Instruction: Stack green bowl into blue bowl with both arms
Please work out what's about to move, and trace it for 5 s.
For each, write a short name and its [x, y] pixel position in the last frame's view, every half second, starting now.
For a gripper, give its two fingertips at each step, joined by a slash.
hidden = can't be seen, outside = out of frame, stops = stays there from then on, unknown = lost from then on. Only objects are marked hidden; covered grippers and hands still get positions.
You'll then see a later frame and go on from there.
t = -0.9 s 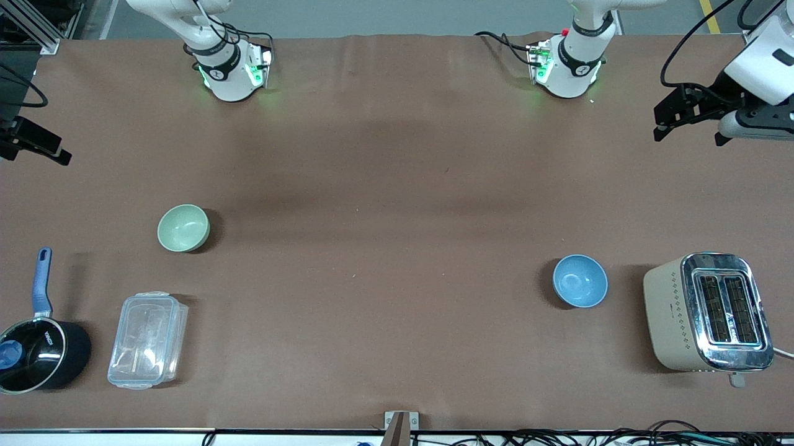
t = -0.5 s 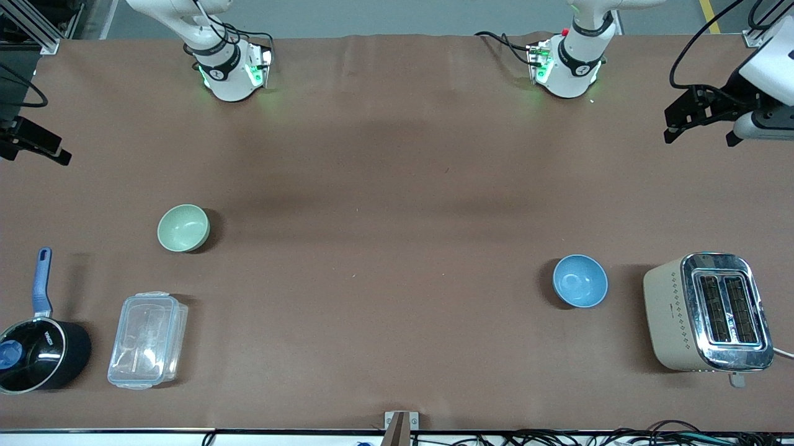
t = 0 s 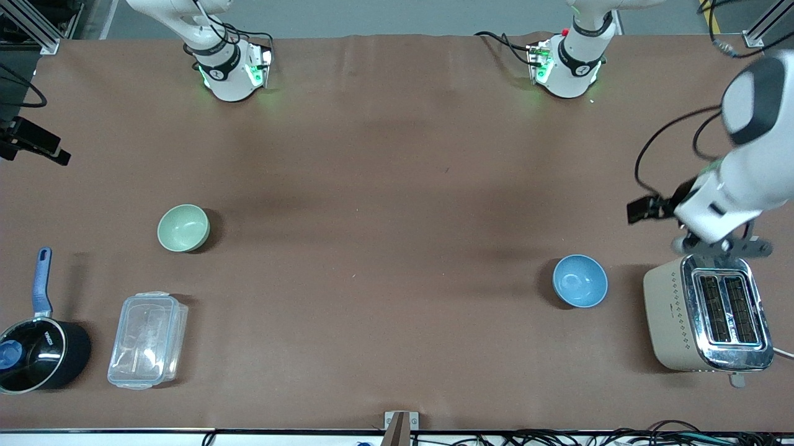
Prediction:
green bowl: [184, 228] [184, 228] [184, 228] [184, 228] [184, 228] [184, 228] [184, 228] [197, 222] [270, 215] [344, 215] [367, 219]
blue bowl: [579, 281] [579, 281] [576, 281] [536, 279] [458, 260] [384, 229] [371, 223] stops
robot's left gripper: [632, 219]/[678, 221] [599, 270]/[637, 272] [591, 280]/[613, 281] [591, 285]/[594, 286] [479, 263]/[481, 263] [396, 225]/[398, 225] [387, 228]/[396, 228] [474, 268]/[512, 262] [617, 219]/[669, 218] [661, 173]/[717, 173] [660, 159]/[714, 159]
robot's right gripper: [17, 156]/[66, 160] [16, 156]/[66, 160] [19, 157]/[68, 162] [71, 208]/[112, 210] [121, 232]/[156, 231] [137, 237]/[167, 235] [159, 236]/[169, 235] [164, 225]/[166, 225] [256, 214]/[258, 214] [324, 208]/[326, 209] [348, 211]/[350, 212]

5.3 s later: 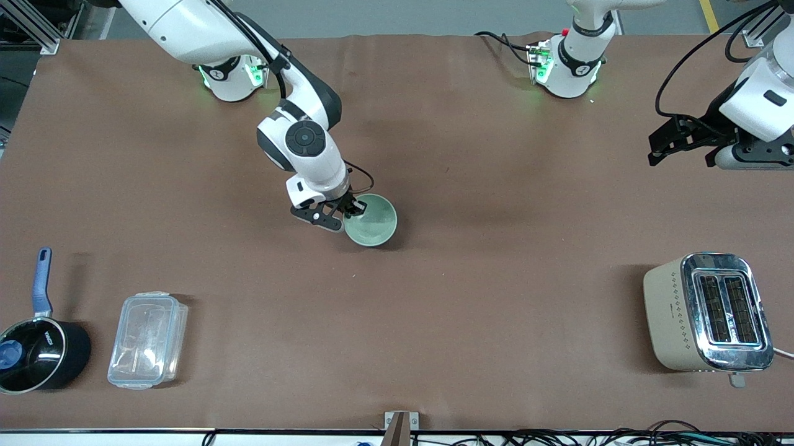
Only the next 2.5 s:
robot's right gripper: [347, 214]/[349, 214] [345, 216]/[347, 217] [339, 214]/[353, 220] [254, 209]/[293, 221] [96, 196]/[143, 205] [20, 152]/[72, 160]

